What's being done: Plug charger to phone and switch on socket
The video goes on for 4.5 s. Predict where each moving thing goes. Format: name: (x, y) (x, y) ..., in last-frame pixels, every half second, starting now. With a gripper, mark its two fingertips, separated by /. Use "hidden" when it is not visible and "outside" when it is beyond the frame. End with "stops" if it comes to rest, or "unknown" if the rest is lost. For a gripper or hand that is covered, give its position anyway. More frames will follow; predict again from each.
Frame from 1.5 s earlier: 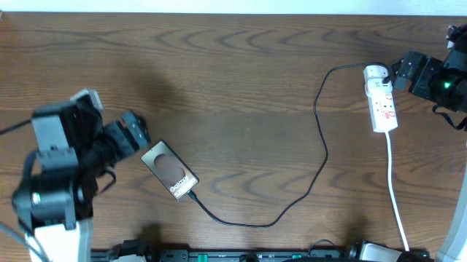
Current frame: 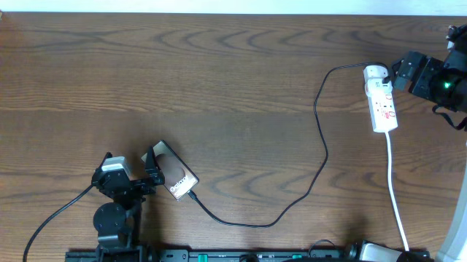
robot's right gripper: (393, 66)/(433, 80) (393, 66)/(433, 80) (393, 66)/(433, 81) (353, 63)/(398, 57) (319, 137)/(359, 122) (318, 159)/(356, 146) stops

